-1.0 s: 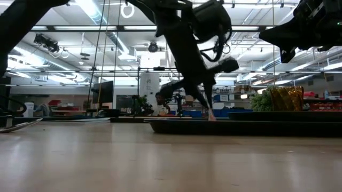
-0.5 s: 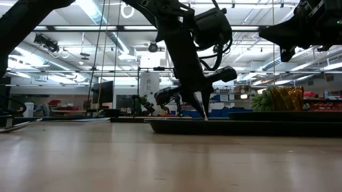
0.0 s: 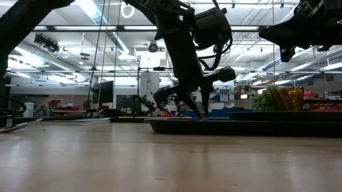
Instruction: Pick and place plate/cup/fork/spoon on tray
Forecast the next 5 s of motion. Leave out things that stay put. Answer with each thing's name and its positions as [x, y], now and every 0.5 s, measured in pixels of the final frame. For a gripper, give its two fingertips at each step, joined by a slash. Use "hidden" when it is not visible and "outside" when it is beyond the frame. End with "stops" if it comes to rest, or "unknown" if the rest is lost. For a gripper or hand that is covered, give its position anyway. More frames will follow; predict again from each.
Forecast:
spoon with wooden handle: [10, 129] [10, 129] [10, 129] [10, 129] [10, 129] [10, 129] [12, 128] [28, 117] [116, 85] [180, 83] [187, 103]
left gripper: [201, 119]/[207, 117] [123, 115]/[128, 113] [44, 110]/[49, 109] outside outside outside outside [47, 109]/[52, 110] [117, 83]/[125, 81] [178, 80]/[183, 77] [186, 102]/[191, 99]

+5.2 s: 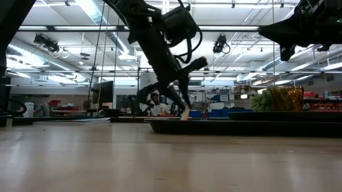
spoon with wooden handle: [186, 111] [184, 114] [185, 120] stops
left gripper: [185, 110]/[191, 108] [180, 113]/[187, 111] [177, 113]/[188, 111] [203, 76]/[208, 74] [210, 64]/[213, 62] [179, 32]/[182, 30] [127, 20]/[130, 18] [75, 31]/[79, 30] [58, 45]/[62, 44] [52, 52]/[57, 51] [52, 52]/[57, 51]

